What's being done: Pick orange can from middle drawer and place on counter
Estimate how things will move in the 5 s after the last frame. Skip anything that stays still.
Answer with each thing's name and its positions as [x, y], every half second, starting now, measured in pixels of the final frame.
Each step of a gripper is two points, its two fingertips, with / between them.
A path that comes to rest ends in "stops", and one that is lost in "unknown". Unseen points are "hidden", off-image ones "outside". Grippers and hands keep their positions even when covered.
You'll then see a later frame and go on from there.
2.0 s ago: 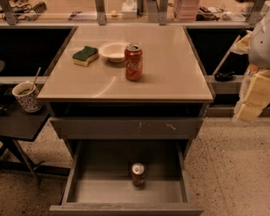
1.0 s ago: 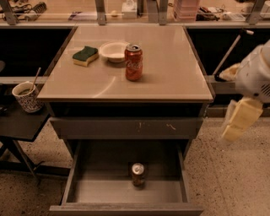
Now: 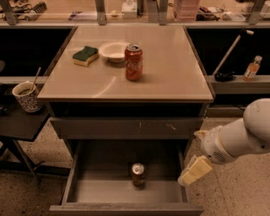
robot gripper: [180, 183]/[195, 134] [165, 193]/[183, 146] [150, 204]/[171, 158] [136, 203]/[161, 163] [122, 181]/[152, 154] [124, 184]/[154, 156] [123, 183]/[154, 157] [121, 183]/[152, 158] [119, 186]/[149, 160] [119, 183]/[150, 158] [120, 182]/[151, 158]

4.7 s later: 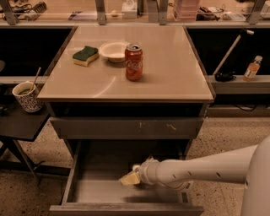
orange can: [138, 175] [138, 175] [138, 175] [138, 175] [138, 175] [139, 169] [141, 153] [179, 131] [206, 105] [216, 78] [227, 51]
robot gripper: [119, 181]/[151, 157] [121, 183]/[151, 158] [122, 183]/[151, 159] [126, 177]/[142, 163] [128, 175]/[140, 164] [129, 170]/[141, 157] [130, 156]/[142, 140] [166, 132]/[180, 115] [193, 104]/[207, 88] [204, 77]/[218, 61] [215, 49]/[229, 33]

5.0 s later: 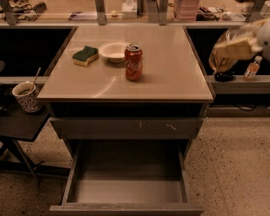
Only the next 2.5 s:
orange can: [227, 51] [210, 51] [194, 50] [182, 51] [182, 56] [181, 59]
robot gripper: [215, 49]/[229, 33] [200, 48]/[211, 34] [184, 47]/[193, 35] [174, 47]/[181, 38] [173, 52]/[181, 43] [173, 56]/[181, 46]

